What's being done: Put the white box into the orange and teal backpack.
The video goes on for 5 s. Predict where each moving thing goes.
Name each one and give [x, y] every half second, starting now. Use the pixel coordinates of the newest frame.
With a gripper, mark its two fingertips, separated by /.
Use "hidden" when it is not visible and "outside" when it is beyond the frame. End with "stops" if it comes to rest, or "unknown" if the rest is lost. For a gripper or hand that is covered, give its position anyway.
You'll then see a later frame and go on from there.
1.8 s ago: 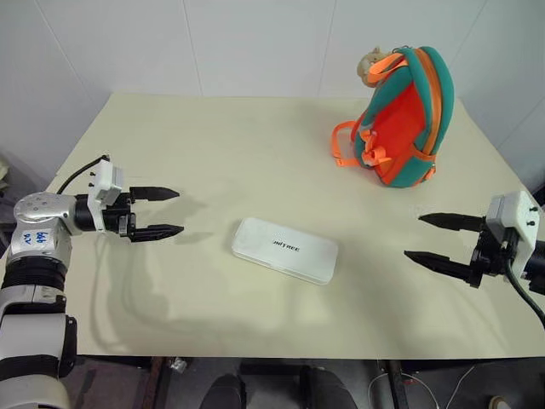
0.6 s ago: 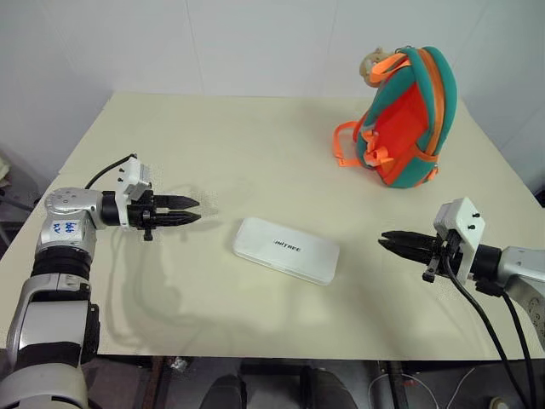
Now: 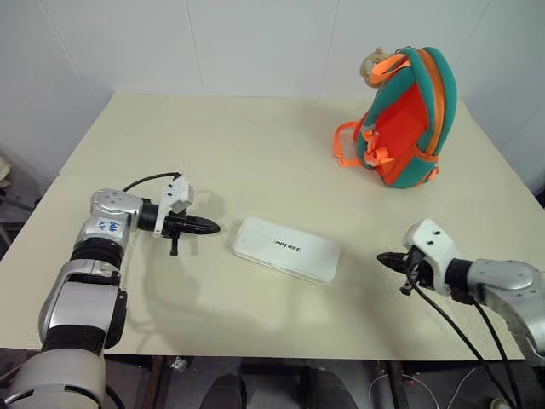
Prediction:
white box: [286, 251] [290, 251] [292, 254] [294, 259] [294, 263] stops
left gripper: [220, 228]/[220, 229] [235, 232]/[235, 233] [241, 240]/[241, 242] [240, 252]/[240, 254] [239, 256]/[239, 259] [238, 259]/[238, 261] [227, 240]/[227, 243] [218, 206]/[225, 222] [219, 205]/[232, 225] [223, 226]/[236, 238] [230, 247]/[241, 251]
right gripper: [377, 256]/[377, 258] [355, 255]/[355, 257] [346, 253]/[346, 255] [346, 251]/[346, 253] [345, 254]/[345, 256] [345, 260]/[345, 262] [368, 252]/[367, 258] [388, 238]/[378, 258] [384, 231]/[368, 259] [371, 228]/[354, 256] [361, 230]/[346, 258]

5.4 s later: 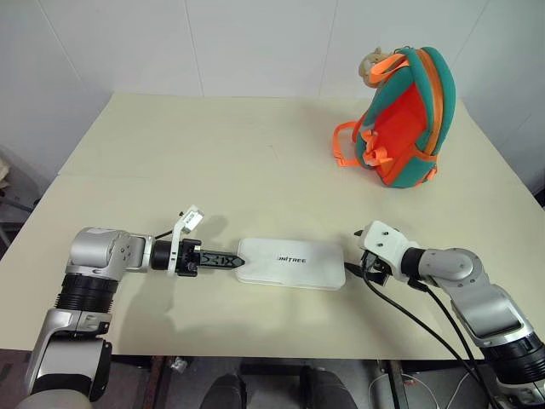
white box: [290, 264] [287, 262] [287, 260] [289, 252] [287, 234] [269, 194] [267, 180] [265, 190] [263, 199] stops
orange and teal backpack: [405, 118] [405, 118] [405, 118] [405, 118] [405, 118] [405, 118] [403, 117] [399, 115] [395, 114] [391, 115] [389, 116]
plush hamster keychain: [376, 67] [376, 67] [376, 67] [376, 67] [376, 67] [376, 67] [373, 66] [369, 65] [364, 65] [361, 66] [358, 67]
left gripper: [236, 262]/[246, 262] [245, 258]/[255, 256] [250, 254]/[260, 251] [251, 247]/[260, 243] [247, 232]/[255, 228] [232, 202]/[238, 195] [230, 192]/[235, 185] [229, 199]/[234, 192] [227, 206]/[233, 199] stops
right gripper: [353, 233]/[342, 263] [349, 231]/[339, 261] [349, 232]/[339, 261] [353, 230]/[342, 259] [369, 217]/[353, 244] [420, 172]/[390, 189] [450, 138]/[420, 148] [441, 132]/[411, 144] [432, 127]/[403, 139] [418, 132]/[407, 137] [417, 134]/[408, 139]

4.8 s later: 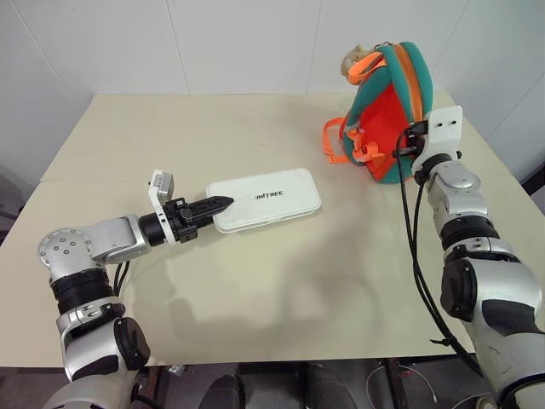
white box: [264, 200] [266, 202] [261, 202] [249, 204] [235, 203] [233, 203] [233, 204] [232, 205] [231, 207] [229, 209] [226, 208]
orange and teal backpack: [388, 114] [391, 119] [379, 139] [386, 163] [394, 188] [399, 194] [400, 194] [400, 194] [400, 194] [400, 193] [400, 187]
plush hamster keychain: [359, 66] [358, 69] [333, 87] [327, 107] [335, 130] [339, 134] [340, 134] [340, 134] [340, 134] [340, 132] [343, 125]
left gripper: [228, 207]/[234, 200] [230, 208]/[236, 201] [226, 207]/[231, 200] [215, 206]/[220, 200] [203, 204]/[208, 198] [202, 204]/[206, 198] [201, 205]/[205, 199] [201, 206]/[205, 200] [199, 208]/[203, 202] [196, 209]/[200, 203] [193, 208]/[198, 202]
right gripper: [416, 131]/[406, 136] [420, 139]/[410, 143] [414, 156]/[402, 160] [424, 184]/[411, 188] [430, 219]/[418, 222] [446, 223]/[413, 239] [467, 249]/[432, 268] [438, 256]/[407, 277] [387, 237]/[359, 259] [358, 214]/[329, 232] [363, 184]/[328, 193]

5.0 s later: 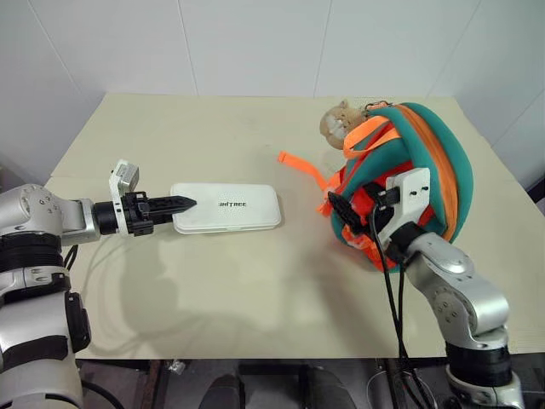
white box: [226, 208] [226, 208] [224, 209] [225, 210] [225, 211] [220, 212] [215, 214] [204, 204] [196, 192] [199, 186] [197, 171]
orange and teal backpack: [400, 187] [388, 178] [387, 181] [382, 180] [378, 180] [380, 179] [382, 179] [380, 184] [371, 191] [364, 221] [365, 222]
plush hamster keychain: [343, 125] [351, 112] [341, 117] [335, 117] [331, 117] [331, 117] [331, 116] [314, 135] [287, 170] [280, 220] [290, 225]
left gripper: [193, 208]/[198, 202] [193, 208]/[198, 202] [192, 210]/[196, 204] [192, 211]/[196, 205] [192, 212]/[196, 206] [187, 213]/[191, 207] [182, 214]/[186, 208] [171, 205]/[175, 199] [162, 193]/[166, 187] [164, 187]/[168, 181] [155, 176]/[159, 172]
right gripper: [363, 184]/[328, 193] [354, 166]/[318, 173] [360, 181]/[325, 192] [353, 173]/[319, 181] [344, 166]/[310, 171] [347, 162]/[315, 167] [351, 158]/[320, 162] [340, 172]/[308, 183] [333, 202]/[301, 222] [358, 245]/[334, 274] [356, 260]/[353, 275]

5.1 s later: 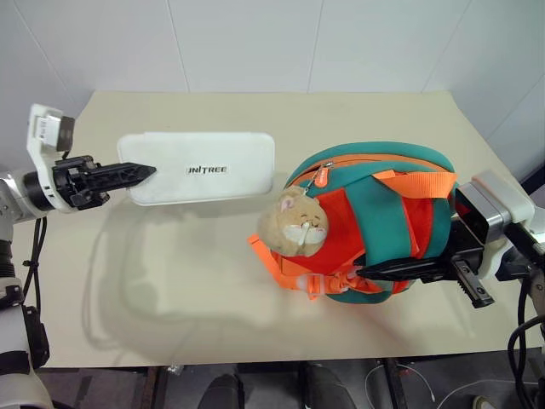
white box: [197, 168] [195, 165] [212, 177] [230, 183] [249, 189] [260, 194] [273, 199] [292, 206] [311, 213] [323, 219] [332, 229]
plush hamster keychain: [293, 223] [296, 227] [296, 226] [290, 221] [284, 216] [283, 222] [281, 224] [281, 222] [281, 221] [278, 222] [286, 236]
left gripper: [152, 173]/[157, 170] [143, 170]/[149, 173] [157, 174]/[165, 183] [177, 172]/[184, 186] [197, 170]/[203, 188] [215, 170]/[218, 190] [238, 171]/[238, 191] [263, 178]/[262, 197] [288, 185]/[285, 204] [302, 193]/[299, 212] [320, 205]/[315, 223]
right gripper: [354, 261]/[356, 273] [357, 263]/[360, 275] [360, 264]/[363, 275] [359, 262]/[361, 273] [358, 259]/[359, 270] [352, 255]/[354, 266] [347, 253]/[349, 263] [341, 255]/[342, 265] [336, 256]/[338, 266] [330, 256]/[332, 267] [327, 251]/[329, 260]

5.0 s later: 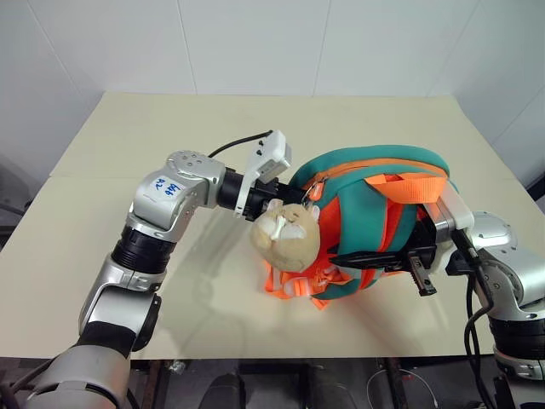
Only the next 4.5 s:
orange and teal backpack: [364, 221] [362, 219] [359, 216] [359, 216] [358, 215] [357, 212] [355, 209] [354, 211] stops
plush hamster keychain: [286, 236] [295, 234] [302, 228] [301, 226] [299, 225] [297, 220] [296, 217] [298, 223] [299, 230] [299, 231]
left gripper: [320, 205]/[315, 223] [310, 195]/[304, 230] [294, 187]/[291, 231] [288, 176]/[288, 224] [283, 165]/[286, 217] [286, 164]/[292, 216] [289, 188]/[292, 241] [292, 206]/[292, 251] [291, 219]/[287, 240] [289, 218]/[286, 233]
right gripper: [327, 251]/[329, 260] [327, 250]/[329, 259] [326, 249]/[328, 258] [326, 247]/[327, 257] [325, 246]/[326, 255] [325, 242]/[326, 251] [323, 238]/[323, 247] [322, 239]/[322, 248] [323, 240]/[324, 250] [323, 245]/[324, 254]

